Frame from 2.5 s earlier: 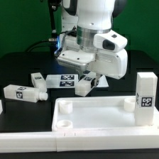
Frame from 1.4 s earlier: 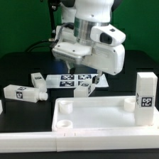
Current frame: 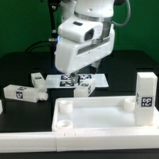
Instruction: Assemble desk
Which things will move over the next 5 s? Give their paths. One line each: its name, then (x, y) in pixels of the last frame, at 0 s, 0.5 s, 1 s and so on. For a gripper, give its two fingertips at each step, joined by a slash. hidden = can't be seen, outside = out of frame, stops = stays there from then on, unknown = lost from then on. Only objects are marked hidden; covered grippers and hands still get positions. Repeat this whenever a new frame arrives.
gripper: (77, 82)/(91, 74) (76, 81)/(95, 75) (72, 82)/(96, 81) (71, 82)/(93, 85) (73, 82)/(94, 84) (73, 84)/(95, 82) (72, 84)/(93, 85) (71, 85)/(91, 87) (73, 87)/(92, 90) (78, 88)/(89, 90) (80, 81)/(89, 82)

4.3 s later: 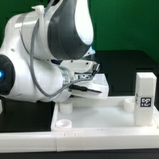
white desk leg: hidden (86, 88) (85, 81) (84, 72) (76, 75) (69, 78) (63, 82) (62, 89) (60, 94) stops
gripper: (74, 87)/(93, 91) (79, 88)/(88, 90) (79, 70)/(89, 70) (73, 65)/(84, 63) (68, 62)/(80, 60) (62, 63)/(77, 61) (54, 68)/(69, 68) (53, 78)/(68, 77) (54, 80)/(69, 80) (50, 80)/(65, 79) (54, 81)/(69, 81)

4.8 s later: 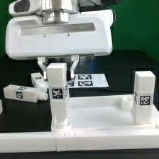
white desk leg: (58, 94) (60, 93) (60, 93) (61, 95) (62, 97) (61, 96) (61, 96) (62, 97) (64, 97) (66, 98) (65, 98)
gripper: (52, 81)/(67, 80) (55, 81)/(69, 80) (53, 80)/(68, 79) (54, 85)/(68, 85) (54, 86)/(68, 86) (44, 84)/(77, 82) (50, 84)/(82, 81) (55, 84)/(69, 83) (55, 85)/(66, 86) (60, 85)/(65, 90) (60, 85)/(62, 90)

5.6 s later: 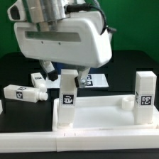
white desk leg: (68, 98) (65, 98) (60, 97) (62, 98) (63, 98) (63, 99) (63, 99) (63, 99) (62, 99) (63, 99) (64, 100)
gripper: (55, 80)/(79, 85) (44, 86)/(77, 83) (49, 85)/(64, 85) (50, 85)/(60, 87) (53, 85)/(55, 90) (56, 84)/(54, 91) (52, 83)/(66, 88) (44, 86)/(77, 84) (52, 86)/(68, 86) (57, 85)/(61, 89) (59, 84)/(58, 90)

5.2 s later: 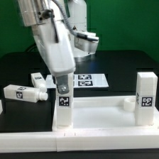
white desk leg: (65, 100) (64, 100) (63, 100) (63, 100) (63, 100) (63, 100) (63, 100) (62, 101) (61, 101) (62, 101) (63, 101)
gripper: (57, 84)/(63, 91) (51, 85)/(72, 89) (55, 86)/(86, 85) (59, 85)/(70, 87) (65, 85)/(67, 89) (57, 85)/(71, 87) (46, 87)/(77, 86) (50, 90)/(73, 87) (55, 88)/(66, 89) (63, 88)/(64, 92) (56, 85)/(75, 89)

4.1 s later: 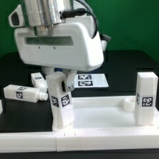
white desk leg: (61, 101) (62, 101) (63, 101) (65, 101) (64, 102) (64, 102) (64, 102) (64, 102) (64, 102) (63, 102) (62, 102)
gripper: (57, 87)/(66, 90) (63, 88)/(64, 92) (54, 86)/(76, 89) (49, 89)/(83, 87) (55, 89)/(70, 89) (57, 87)/(63, 91) (62, 87)/(59, 91) (58, 85)/(62, 91) (51, 87)/(70, 90) (50, 89)/(75, 90) (56, 88)/(66, 90)

